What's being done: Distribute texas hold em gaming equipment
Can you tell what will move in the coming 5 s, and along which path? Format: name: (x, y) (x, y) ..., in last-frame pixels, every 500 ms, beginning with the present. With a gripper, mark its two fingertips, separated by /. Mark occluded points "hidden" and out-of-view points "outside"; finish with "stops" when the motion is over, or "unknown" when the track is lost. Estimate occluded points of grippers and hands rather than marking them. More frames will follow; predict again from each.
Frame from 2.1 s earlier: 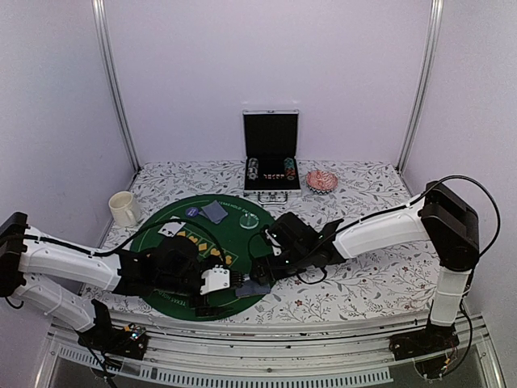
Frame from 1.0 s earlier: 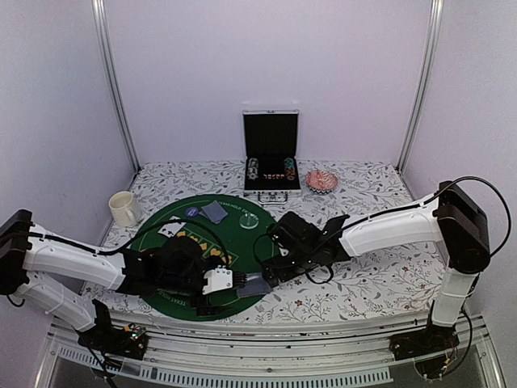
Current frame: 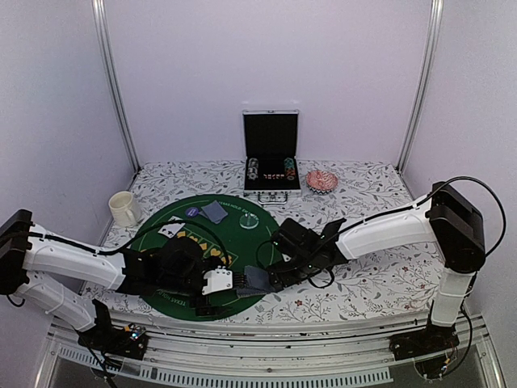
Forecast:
robot's left gripper: (230, 273)/(231, 309) (234, 273)/(235, 307) (243, 274)/(245, 308) (245, 274)/(248, 308) (245, 274)/(247, 308) (251, 262)/(256, 295) (255, 270)/(259, 301) (251, 272)/(255, 298) stops
robot's right gripper: (271, 281)/(298, 270) (269, 271)/(289, 266) (278, 274)/(289, 274) (276, 280)/(283, 280) (277, 280)/(281, 280) (276, 277)/(286, 277) (273, 279)/(280, 280) (276, 280)/(277, 280) (279, 277)/(281, 277) (277, 278)/(278, 278) (280, 276)/(283, 276)

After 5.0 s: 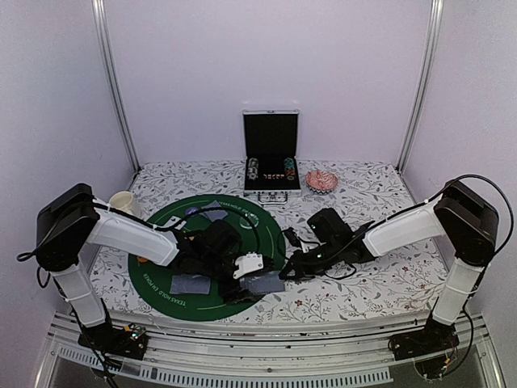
blue-backed playing card: (267, 281) (269, 278) (270, 273) (273, 262) (276, 251) (278, 218) (274, 220) (272, 221) hidden hidden hidden
robot's left gripper: (251, 273)/(254, 300) (251, 273)/(254, 300) (251, 273)/(254, 300) (250, 265)/(253, 295) (242, 231)/(249, 266) (237, 208)/(238, 230) (256, 205)/(255, 217) (257, 214)/(257, 214) (193, 192)/(193, 192) (184, 224)/(184, 224) (187, 233)/(187, 233)
robot's right gripper: (280, 276)/(283, 276) (284, 275)/(285, 275) (284, 268)/(285, 268) (284, 264)/(285, 264) (290, 248)/(291, 247) (302, 212)/(302, 212) (297, 216)/(297, 215) (296, 218)/(296, 215) (294, 229)/(300, 207) (299, 241)/(304, 215) (299, 243)/(305, 215)

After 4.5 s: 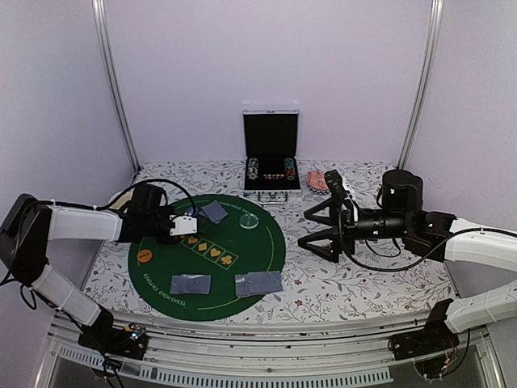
robot's left gripper: (185, 225)/(185, 225) (187, 236)/(187, 236) (184, 250)/(183, 250) (182, 243)/(182, 243) (181, 237)/(180, 243) (174, 229)/(173, 243) (223, 222)/(228, 263) (245, 268)/(248, 303) (250, 270)/(254, 303) stops
robot's right gripper: (299, 242)/(304, 215) (299, 243)/(305, 215) (300, 244)/(305, 217) (298, 246)/(304, 219) (298, 246)/(304, 219) (295, 239)/(309, 219) (284, 265)/(302, 262) (272, 279)/(286, 279) (278, 280)/(279, 280) stops

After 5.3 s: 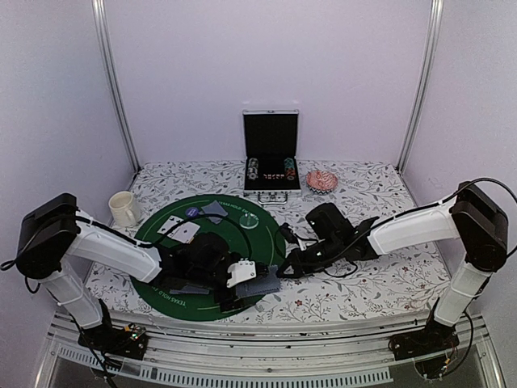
blue-backed playing card: (262, 279) (263, 276) (269, 242) (270, 215) (264, 238) (261, 277) (260, 285) (259, 285) (260, 285) (261, 284) (268, 283)
robot's left gripper: (249, 270)/(254, 304) (251, 260)/(255, 296) (227, 211)/(237, 235) (237, 205)/(238, 228) (233, 206)/(244, 238) (256, 255)/(260, 291) (256, 267)/(257, 301) (247, 269)/(250, 302) (244, 268)/(249, 300) stops
robot's right gripper: (278, 275)/(278, 275) (278, 271)/(279, 271) (284, 247)/(284, 247) (292, 209)/(292, 209) (277, 238)/(277, 238) (276, 274)/(276, 274) (272, 275)/(278, 276) (265, 274)/(284, 273) (259, 278)/(280, 272) (264, 279)/(285, 269) (277, 278)/(299, 266)

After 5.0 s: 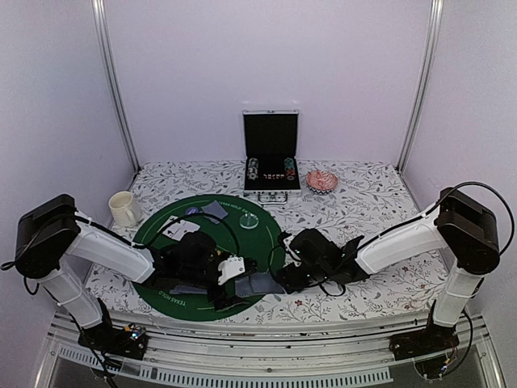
blue-backed playing card: (268, 283) (275, 283) (276, 283) (276, 283) (277, 283) (279, 282) (280, 281) (280, 281) (287, 275) (293, 267) (291, 253)
robot's left gripper: (243, 270)/(248, 302) (246, 269)/(250, 302) (258, 264)/(262, 296) (263, 268)/(266, 299) (265, 272)/(268, 296) (266, 274)/(268, 293) (262, 275)/(264, 293) (261, 275)/(263, 293) (261, 275)/(263, 293) (260, 274)/(262, 299) (261, 253)/(264, 289)
robot's right gripper: (277, 278)/(299, 266) (275, 278)/(298, 265) (282, 277)/(304, 270) (281, 277)/(302, 271) (284, 276)/(305, 271) (287, 273)/(307, 270) (289, 274)/(302, 274) (291, 277)/(293, 277) (300, 270)/(301, 270) (306, 260)/(307, 260) (307, 245)/(307, 245)

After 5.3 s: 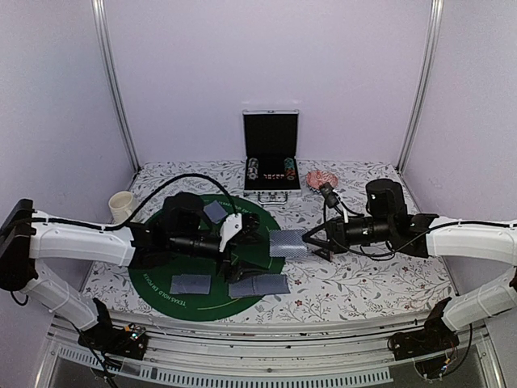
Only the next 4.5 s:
blue-backed playing card: (288, 243) (278, 240) (273, 233) hidden hidden (203, 237) stops
robot's left gripper: (263, 240)/(267, 270) (255, 220)/(258, 233) (261, 234)/(261, 234) (222, 210)/(222, 211) (199, 230)/(199, 230) (197, 247)/(197, 248) (195, 245)/(195, 245) (196, 237)/(196, 250) (195, 233)/(196, 251) (167, 170)/(190, 197)
robot's right gripper: (304, 238)/(304, 238) (295, 233)/(295, 233) (293, 231)/(293, 231) (300, 228)/(308, 215) (305, 234)/(314, 219) (306, 234)/(315, 219) (306, 234)/(315, 219) (307, 236)/(317, 221) (309, 224)/(327, 213) (306, 239)/(336, 235)

